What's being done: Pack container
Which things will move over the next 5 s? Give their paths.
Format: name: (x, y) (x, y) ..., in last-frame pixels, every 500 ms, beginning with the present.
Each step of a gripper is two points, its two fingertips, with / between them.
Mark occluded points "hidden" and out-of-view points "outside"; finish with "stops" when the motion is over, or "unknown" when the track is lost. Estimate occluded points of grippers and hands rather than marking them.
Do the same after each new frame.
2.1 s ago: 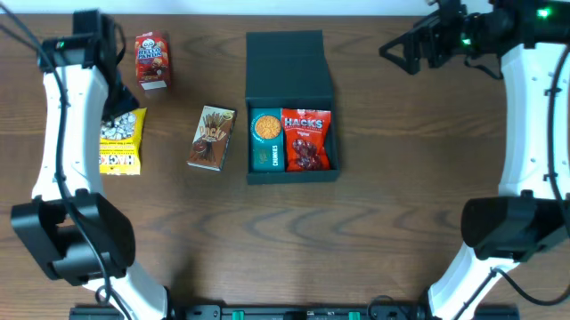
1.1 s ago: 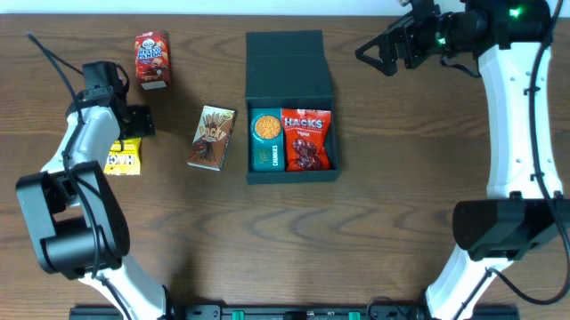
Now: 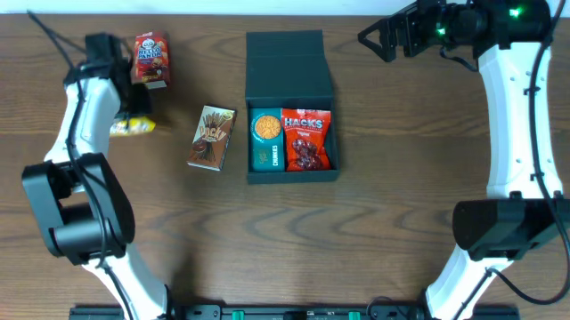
yellow Hacks candy bag: (133, 107) (221, 96) (305, 125) (310, 138) stops
robot's left gripper: (135, 108)/(137, 108) (259, 95)/(262, 95) (303, 127)/(305, 127) (292, 135)/(331, 131) (193, 67)/(238, 50) (112, 68)/(154, 44) (112, 66)/(155, 46) (113, 70)/(157, 50) (113, 70)/(157, 50) (113, 69)/(157, 49) (112, 55)/(157, 42)
robot's right gripper: (359, 37)/(394, 18) (413, 24)/(451, 12) (433, 23)/(473, 13) (432, 25)/(472, 16) (433, 44)/(433, 44) (303, 119)/(303, 119) (297, 161)/(297, 161) (297, 148)/(297, 148) (301, 133)/(301, 133) (304, 143)/(304, 143) (310, 70)/(312, 68)

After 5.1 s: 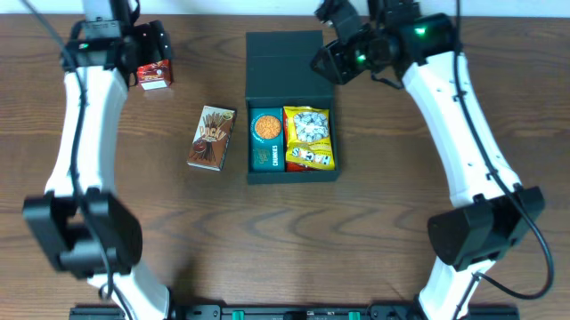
red Hello Panda box: (152, 60) (152, 60) (152, 60) (152, 60) (152, 58) (159, 48) (209, 56) (266, 122) (266, 138) stops
robot's left gripper: (116, 50)/(159, 39) (123, 60)/(162, 57) (128, 63)/(165, 60) (133, 65)/(169, 62) (141, 70)/(167, 69) (136, 44)/(160, 42) (237, 74)/(261, 79) (254, 141)/(278, 139) (249, 152)/(283, 149) (255, 128)/(287, 128) (269, 150)/(270, 150)
robot's right gripper: (311, 67)/(329, 56) (322, 72)/(357, 52) (323, 70)/(358, 51) (322, 64)/(358, 45) (322, 65)/(358, 46) (335, 60)/(371, 43) (417, 26)/(460, 18) (430, 29)/(473, 20) (424, 30)/(466, 21) (422, 33)/(462, 25) (422, 35)/(461, 27)

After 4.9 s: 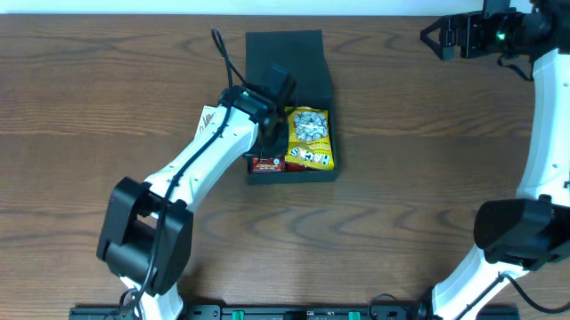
brown Pocky box: (212, 138) (212, 138) (212, 138) (212, 138) (212, 138) (242, 127) (271, 116) (296, 109) (299, 119) (303, 130) (305, 139)
robot's left gripper: (269, 149)/(269, 149) (262, 132)/(263, 132) (194, 127)/(222, 131) (193, 128)/(228, 141) (196, 136)/(229, 151) (202, 140)/(221, 147) (209, 88)/(228, 92) (295, 117)/(314, 119) (308, 142)/(325, 142) (286, 142)/(324, 145) (285, 114)/(326, 121)
robot's right gripper: (422, 35)/(461, 27) (421, 35)/(461, 27) (421, 36)/(460, 28) (420, 40)/(459, 33) (420, 40)/(459, 32) (420, 37)/(459, 30) (420, 37)/(460, 30) (435, 39)/(479, 33) (485, 39)/(530, 41) (485, 38)/(529, 41) (494, 41)/(516, 43)

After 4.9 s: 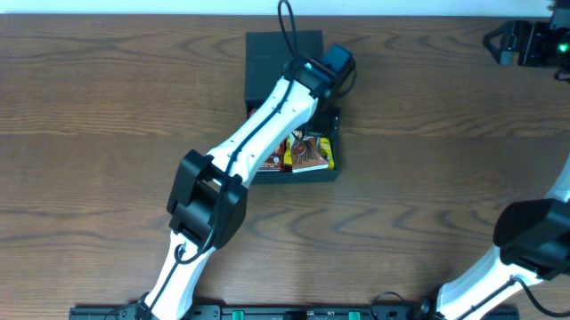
robot's left gripper: (283, 124)/(323, 130) (182, 31)/(234, 23) (97, 39)/(144, 21) (104, 38)/(151, 23) (107, 47)/(154, 32) (107, 48)/(154, 33) (107, 47)/(155, 32) (117, 43)/(164, 30) (133, 47)/(179, 35) (133, 42)/(178, 31) (132, 41)/(178, 32)
robot's right gripper: (486, 38)/(526, 41) (414, 68)/(414, 68) (311, 144)/(311, 144) (309, 158)/(309, 158) (298, 125)/(298, 125) (299, 142)/(299, 142) (318, 123)/(318, 123) (315, 133)/(315, 133) (318, 136)/(318, 136) (302, 131)/(302, 131) (304, 147)/(304, 147)

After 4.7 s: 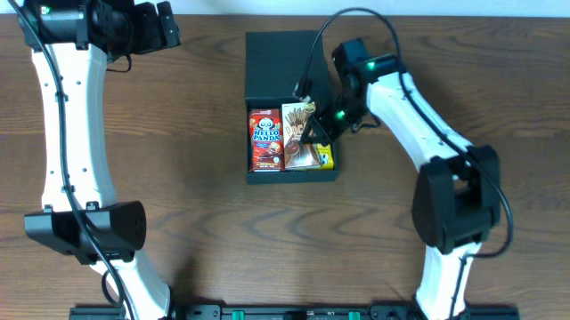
yellow Hacks candy bag: (309, 138) (309, 138) (309, 138) (309, 138) (309, 138) (309, 138) (305, 139) (298, 140) (291, 140) stops
red Hello Panda box: (266, 140) (266, 140) (266, 140) (266, 140) (266, 140) (266, 140) (262, 141) (255, 142) (248, 143) stops
brown Pocky box: (300, 136) (300, 137) (301, 137) (301, 138) (301, 138) (301, 138) (297, 139) (290, 140) (283, 140) stops
dark green box with hinged lid: (290, 108) (290, 108) (290, 108) (290, 108) (290, 108) (290, 108) (286, 109) (279, 110) (273, 110) stops
robot's left gripper: (132, 41)/(178, 31) (132, 41)/(179, 32) (156, 40)/(202, 36) (160, 36)/(206, 32) (198, 44)/(200, 44) (208, 63)/(209, 63) (206, 86)/(206, 86) (194, 86)/(194, 85) (194, 85)/(195, 85) (215, 87)/(215, 86) (231, 90)/(232, 90)
robot's right gripper: (303, 144)/(303, 144) (303, 148)/(303, 148) (297, 107)/(297, 107) (298, 119)/(298, 119) (336, 70)/(336, 70) (344, 83)/(344, 83) (340, 113)/(340, 113) (319, 133)/(319, 133) (316, 117)/(316, 117) (310, 100)/(310, 100) (305, 100)/(305, 100)

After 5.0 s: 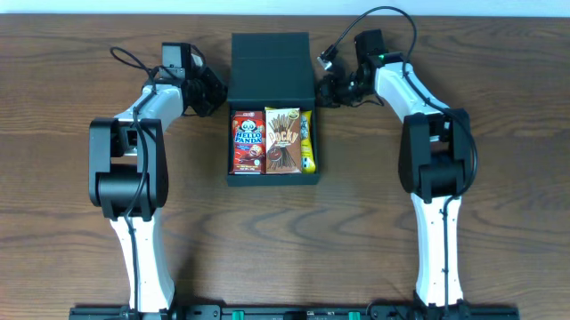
dark green box with hinged lid: (273, 110) (273, 104) (273, 97) (278, 92) (279, 98) (276, 119) (273, 148) stops
robot's left gripper: (231, 90)/(232, 90) (233, 70)/(233, 69) (233, 57)/(233, 57) (243, 51)/(243, 50) (247, 39)/(247, 39) (248, 45)/(247, 45) (248, 44)/(248, 44) (220, 35)/(220, 35) (245, 13)/(246, 13) (207, 12)/(208, 12) (236, 84)/(236, 84)
robot's right gripper: (305, 100)/(305, 100) (311, 89)/(311, 89) (315, 82)/(315, 82) (315, 78)/(315, 78) (315, 62)/(315, 62) (282, 68)/(282, 68) (305, 53)/(305, 53) (335, 68)/(335, 68) (373, 33)/(373, 33) (380, 67)/(380, 67) (343, 155)/(343, 155)

